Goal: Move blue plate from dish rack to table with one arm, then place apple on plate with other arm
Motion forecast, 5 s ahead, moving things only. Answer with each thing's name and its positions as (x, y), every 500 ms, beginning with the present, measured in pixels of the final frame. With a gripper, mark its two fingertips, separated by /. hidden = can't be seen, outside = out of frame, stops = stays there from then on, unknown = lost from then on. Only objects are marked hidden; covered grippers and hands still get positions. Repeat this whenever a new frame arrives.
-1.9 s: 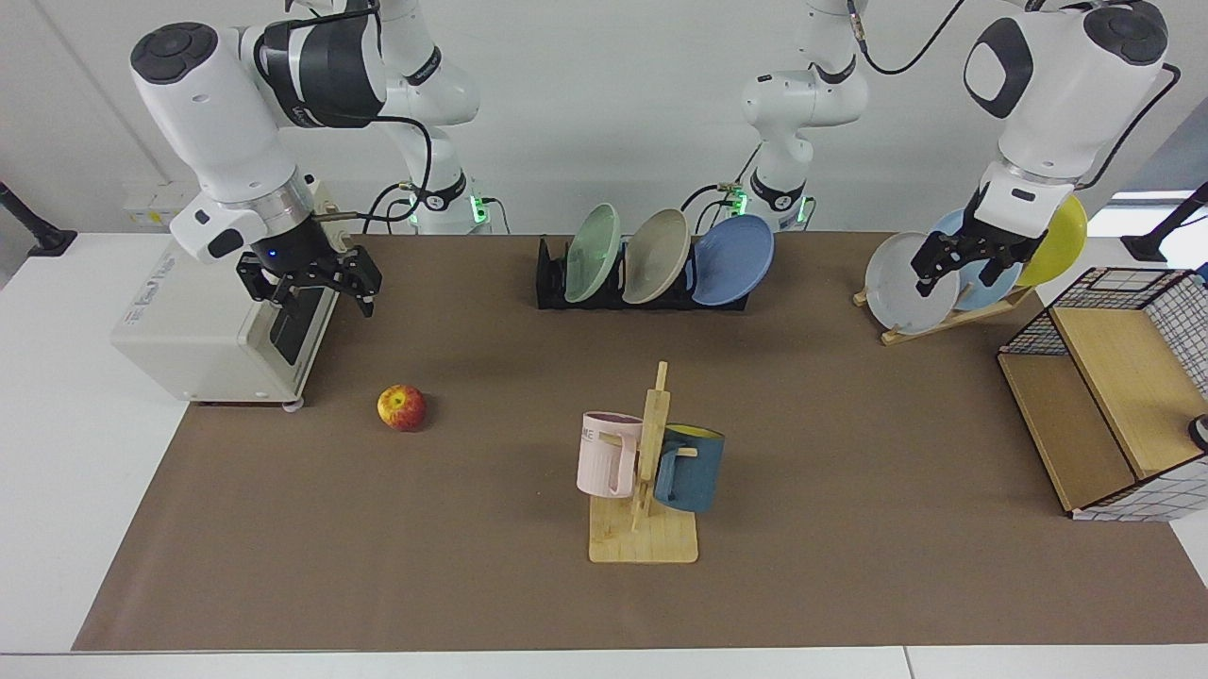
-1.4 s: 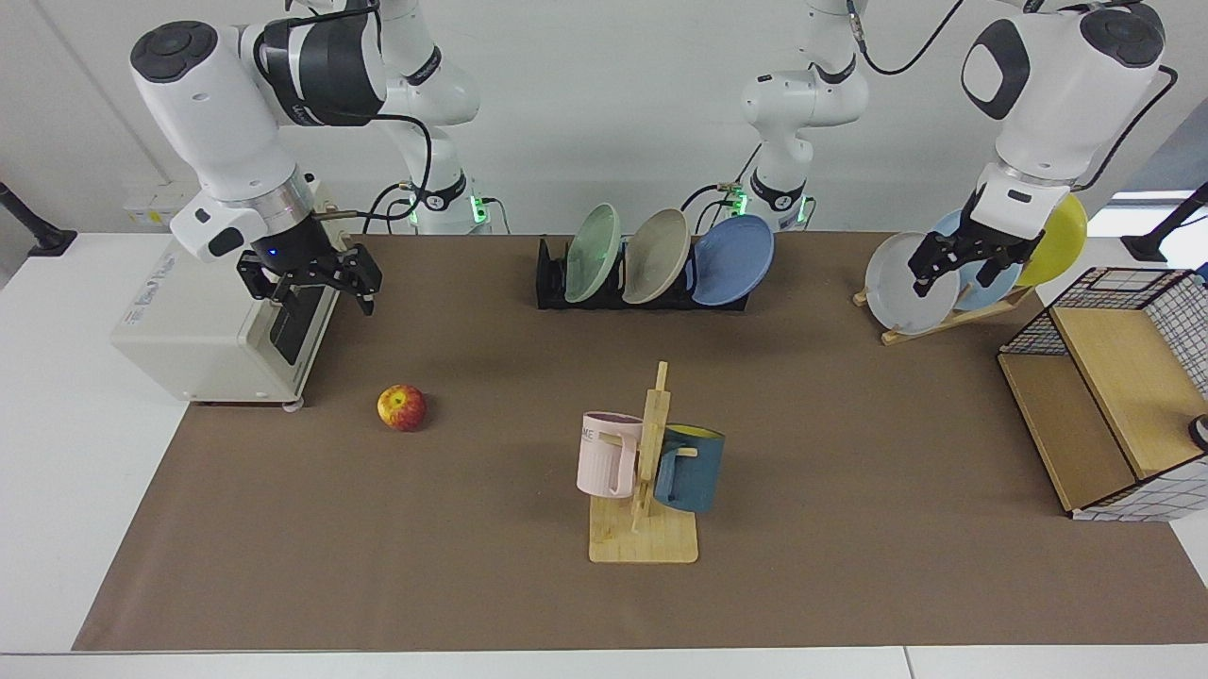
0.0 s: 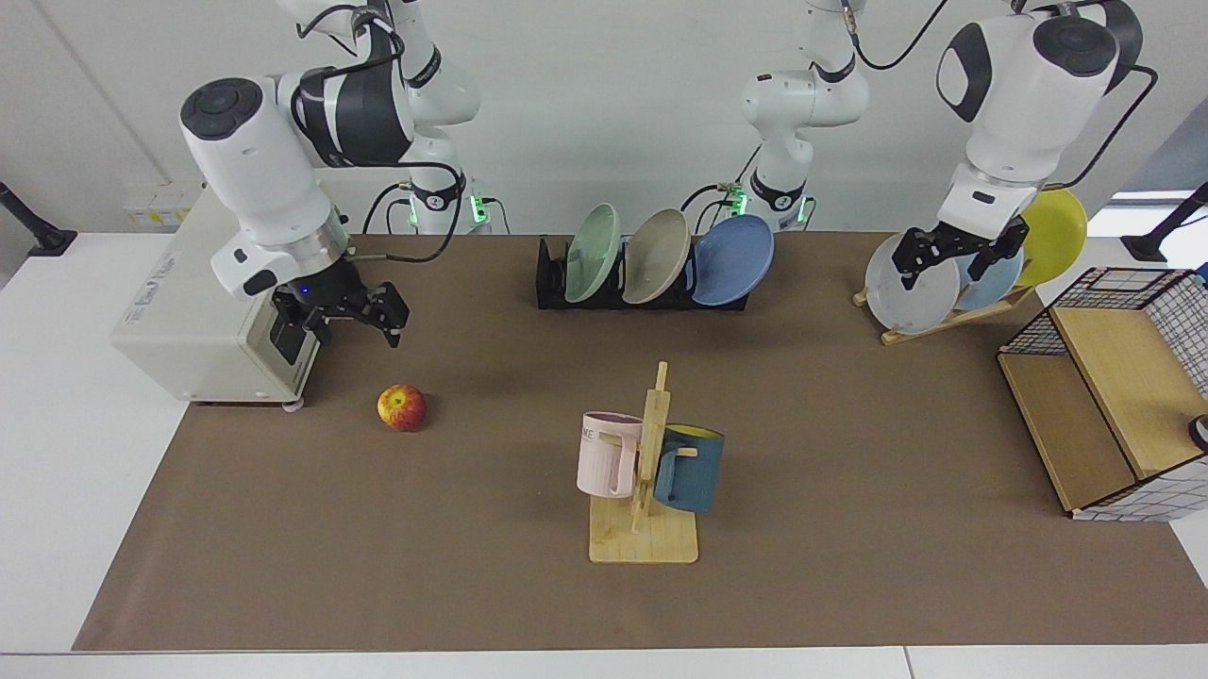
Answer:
red-yellow apple: (400, 407) (400, 407) (400, 407) (400, 407) (400, 407) (400, 407) (399, 408) (389, 394) (366, 352) (363, 336) (364, 330)
blue plate: (729, 260) (729, 260) (729, 260) (729, 260) (729, 260) (729, 260) (729, 260) (728, 258) (732, 249) (752, 276) (740, 310)
robot's left gripper: (911, 287)/(974, 278) (828, 236)/(888, 221) (815, 212)/(871, 191) (776, 201)/(828, 180) (754, 227)/(802, 206) (744, 256)/(790, 241) (759, 260)/(789, 250) (767, 251)/(773, 249) (763, 225)/(767, 223) (817, 221)/(821, 219) (803, 294)/(807, 293)
robot's right gripper: (329, 340)/(392, 341) (367, 393)/(426, 393) (372, 405)/(427, 406) (376, 411)/(430, 411) (377, 415)/(429, 416) (379, 414)/(431, 414) (385, 416)/(427, 414) (374, 410)/(418, 408) (348, 361)/(397, 360) (339, 337)/(390, 336) (343, 337)/(395, 336)

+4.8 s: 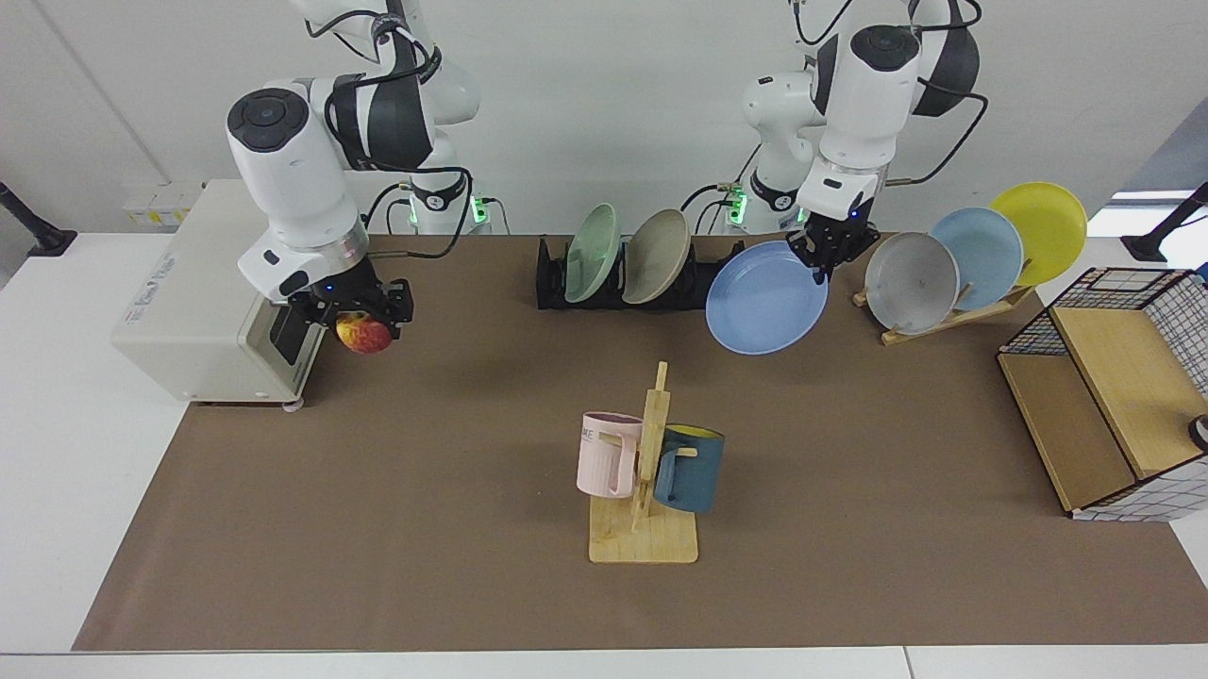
red-yellow apple: (364, 330) (363, 330) (363, 330) (365, 330) (368, 330) (375, 330) (399, 328) (540, 322) (622, 330) (624, 351) (623, 353)
blue plate: (766, 298) (692, 332) (640, 352) (627, 349) stops
robot's left gripper: (821, 279)/(825, 278) (745, 325)/(749, 325) (685, 348)/(689, 348) (672, 346)/(676, 346) (667, 347)/(694, 348) (692, 351)/(739, 350) (798, 319)/(855, 312) (909, 252)/(972, 247) stops
robot's right gripper: (344, 337)/(396, 336) (343, 337)/(394, 336) (344, 338)/(395, 336) (345, 338)/(395, 336) (347, 338)/(398, 336) (355, 338)/(406, 336) (378, 337)/(427, 333) (520, 330)/(566, 330) (610, 330)/(651, 335) (604, 357)/(642, 362) (600, 337)/(651, 345)

